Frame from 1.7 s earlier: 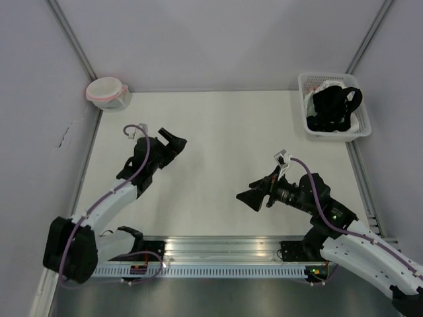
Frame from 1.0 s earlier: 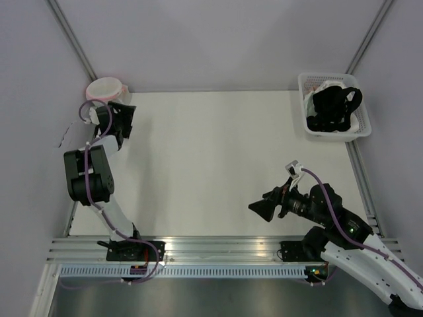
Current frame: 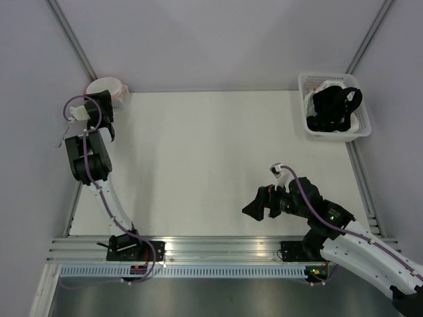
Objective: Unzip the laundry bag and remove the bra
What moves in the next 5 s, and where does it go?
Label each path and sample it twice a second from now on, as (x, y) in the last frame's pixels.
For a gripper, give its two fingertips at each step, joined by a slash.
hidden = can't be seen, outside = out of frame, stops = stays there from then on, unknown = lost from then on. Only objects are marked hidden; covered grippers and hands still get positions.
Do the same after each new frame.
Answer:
white mesh laundry bag with pink zipper: (108, 93) (108, 92) (123, 103) (179, 128) (214, 160) (219, 167) (219, 168) (220, 168) (223, 168) (225, 168) (221, 164)
robot's left gripper: (109, 109)/(107, 92) (110, 95)/(110, 93) (125, 107)/(125, 107) (171, 117)/(171, 117) (203, 163)/(203, 163) (208, 180)/(208, 180) (209, 178)/(209, 178) (211, 179)/(211, 179) (213, 177)/(213, 177) (210, 167)/(210, 167) (204, 163)/(204, 162)
robot's right gripper: (243, 210)/(257, 204) (239, 210)/(254, 204) (242, 197)/(259, 192) (244, 187)/(261, 183) (230, 189)/(248, 184) (219, 198)/(237, 188) (218, 187)/(230, 183) (230, 184)/(230, 184) (244, 178)/(244, 178) (257, 172)/(257, 172) (271, 174)/(271, 174)

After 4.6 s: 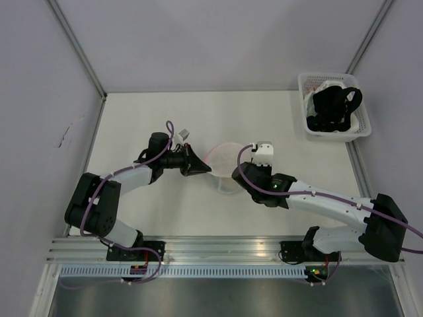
robot's left gripper: (210, 169)/(210, 169) (203, 161)/(206, 157) (196, 168)/(203, 158) (193, 192)/(198, 182) (206, 182)/(214, 168) (212, 172)/(218, 160) (218, 165)/(218, 165) (221, 166)/(221, 166) (221, 166)/(221, 166) (217, 160)/(217, 160) (212, 161)/(220, 150)
robot's right gripper: (258, 172)/(258, 172) (271, 176)/(271, 176) (250, 179)/(250, 179) (243, 181)/(247, 180) (242, 181)/(250, 178) (243, 181)/(251, 179) (241, 184)/(250, 181) (238, 183)/(248, 180) (241, 181)/(241, 181) (253, 172)/(253, 172) (255, 174)/(255, 174)

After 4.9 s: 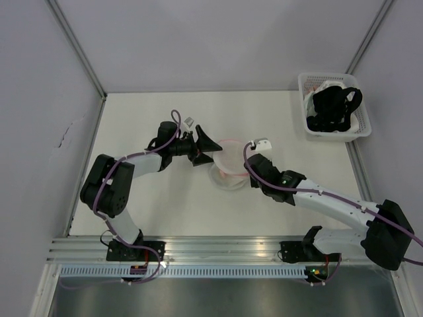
white mesh laundry bag with pink zipper: (230, 164) (229, 164) (229, 164) (232, 167) (235, 171) (235, 172) (235, 171) (235, 170) (235, 171) (232, 177) (234, 178)
robot's left gripper: (214, 160)/(222, 149) (202, 172)/(210, 162) (203, 181)/(211, 169) (221, 183)/(229, 171) (231, 174)/(231, 174) (228, 174)/(228, 174) (228, 180)/(228, 180) (225, 175)/(227, 173) (210, 171)/(219, 162) (210, 195)/(217, 184) (224, 182)/(232, 170)
robot's right gripper: (255, 174)/(255, 174) (247, 180)/(247, 180) (241, 183)/(241, 183) (233, 190)/(233, 190) (234, 190)/(234, 190) (254, 184)/(254, 184) (264, 174)/(264, 174) (262, 169)/(262, 169) (260, 171)/(260, 171) (235, 193)/(235, 193) (235, 198)/(235, 198)

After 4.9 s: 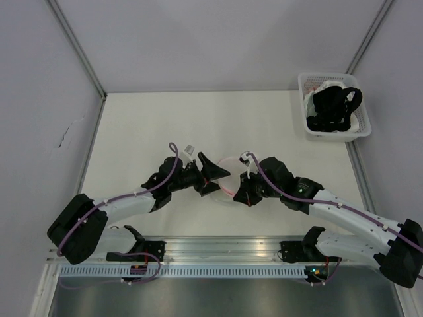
white mesh laundry bag with pink zipper: (234, 178) (235, 178) (233, 178) (231, 170) (236, 170) (239, 170) (240, 170) (244, 166) (248, 165) (250, 167) (251, 168)
robot's left gripper: (221, 185)/(229, 173) (228, 177)/(228, 177) (219, 177)/(219, 177) (221, 176)/(221, 176) (214, 179)/(222, 169) (197, 179)/(205, 171) (192, 187)/(200, 179) (192, 188)/(199, 179) (192, 188)/(199, 180) (196, 188)/(206, 178) (214, 162)/(226, 155)
robot's right gripper: (234, 198)/(234, 198) (238, 198)/(238, 198) (258, 188)/(258, 188) (263, 166)/(263, 166) (265, 157)/(273, 157) (241, 172)/(257, 166) (227, 179)/(239, 172) (232, 181)/(237, 179) (234, 180)/(234, 180) (251, 156)/(251, 156) (256, 165)/(256, 165)

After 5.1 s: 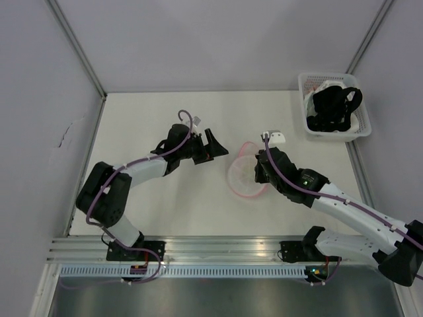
white mesh laundry bag with pink zipper: (251, 168) (251, 169) (251, 172) (241, 181) (221, 194) (219, 192) (223, 190) (231, 185) (236, 187) (232, 195) (232, 196)
yellow bra: hidden (260, 159) (260, 160) (243, 172) (214, 190) (211, 194) (216, 194) (226, 184) (227, 185) (224, 186) (223, 188)
robot's left gripper: (214, 158)/(227, 152) (229, 149)/(241, 149) (243, 157)/(244, 158) (235, 165)/(235, 165) (227, 172)/(227, 172) (224, 178)/(224, 178) (223, 180)/(223, 180) (207, 192)/(207, 192) (205, 194)/(205, 194) (208, 191)/(208, 191) (208, 192)/(208, 192)
robot's right gripper: (256, 168)/(256, 168) (256, 172)/(256, 172) (258, 174)/(258, 174) (258, 175)/(258, 175) (242, 180)/(249, 178) (225, 201)/(232, 197) (248, 193)/(248, 193) (276, 171)/(284, 171) (258, 170)/(278, 169) (222, 187)/(237, 181) (215, 189)/(226, 185)

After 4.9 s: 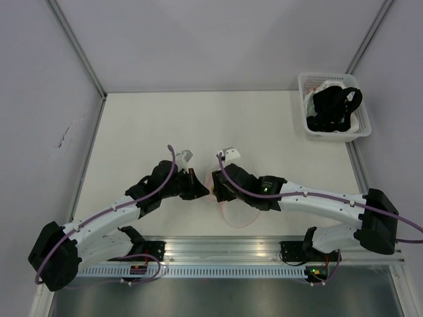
white mesh laundry bag with pink zipper: (232, 195) (231, 199) (229, 196) (231, 203) (233, 211) (236, 209) stops
yellow bra: (223, 187) (221, 190) (221, 190) (221, 206) (218, 181) (284, 134) (338, 97) (331, 100) stops
black bra with straps: (334, 109) (334, 109) (334, 109) (334, 109) (334, 109) (334, 109) (335, 109) (344, 113) stops
robot's right gripper: (214, 190)/(226, 186) (221, 187)/(229, 184) (223, 183)/(223, 183) (226, 195)/(226, 195) (240, 182)/(240, 182) (290, 126)/(290, 126) (340, 92)/(340, 92) (328, 97)/(330, 99) (326, 61)/(345, 74) (232, 192)/(247, 187) (214, 224)/(229, 214)

